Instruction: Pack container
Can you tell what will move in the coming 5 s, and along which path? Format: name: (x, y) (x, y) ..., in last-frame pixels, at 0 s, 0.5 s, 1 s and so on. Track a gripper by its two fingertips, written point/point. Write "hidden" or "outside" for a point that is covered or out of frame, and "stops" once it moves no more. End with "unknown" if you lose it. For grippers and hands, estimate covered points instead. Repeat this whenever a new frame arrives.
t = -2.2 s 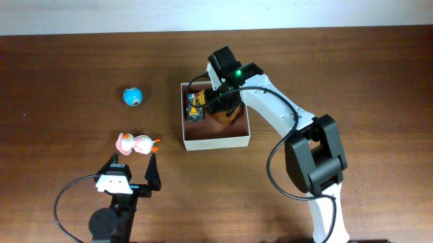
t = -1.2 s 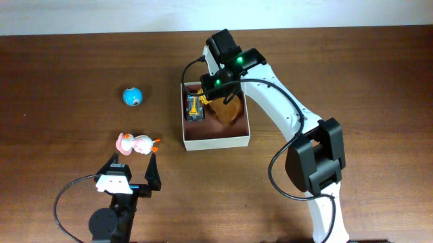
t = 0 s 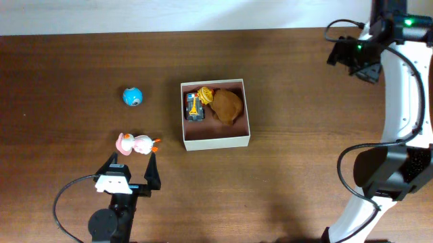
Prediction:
pink and white duck toy: (137, 144) (137, 144) (137, 144) (137, 144) (137, 144) (139, 142) (151, 132) (193, 112) (218, 119) (220, 125) (221, 128)
robot's left gripper: (116, 152)/(151, 153) (125, 156)/(159, 160) (112, 142)/(149, 144) (131, 136)/(163, 138) (128, 142)/(158, 138) (140, 141)/(141, 141) (143, 116)/(144, 116) (194, 105)/(194, 105) (217, 110)/(218, 110) (208, 106)/(240, 106) (148, 87)/(180, 78)
robot's right gripper: (328, 62)/(357, 75) (328, 62)/(359, 77) (340, 63)/(371, 79) stops

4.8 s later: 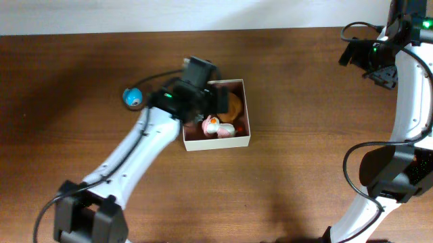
blue ball toy: (133, 97) hidden hidden hidden hidden hidden (198, 130) (197, 134) stops
robot's left gripper: (193, 98)/(226, 96) (119, 73)/(151, 63) (116, 93)/(145, 86) (129, 98)/(141, 96) (130, 102)/(144, 100) (151, 83)/(164, 81) (192, 115)/(209, 119) (184, 105)/(216, 114) (158, 105)/(196, 107) (111, 148)/(156, 151) (81, 152)/(128, 146)

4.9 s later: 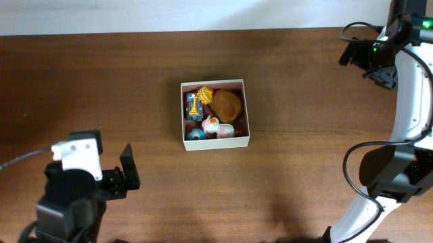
robot's left gripper: (81, 150)/(129, 145) (80, 140)/(119, 128) (106, 148)/(141, 146) (118, 154)/(152, 155) stops
robot's right gripper: (342, 63)/(373, 80) (342, 63)/(374, 80) (342, 63)/(373, 80) (342, 63)/(374, 79) (342, 63)/(373, 80) (342, 63)/(373, 79) (335, 55)/(381, 64) (333, 103)/(378, 104) (304, 138)/(340, 133) (299, 148)/(333, 142) (295, 152)/(328, 146)

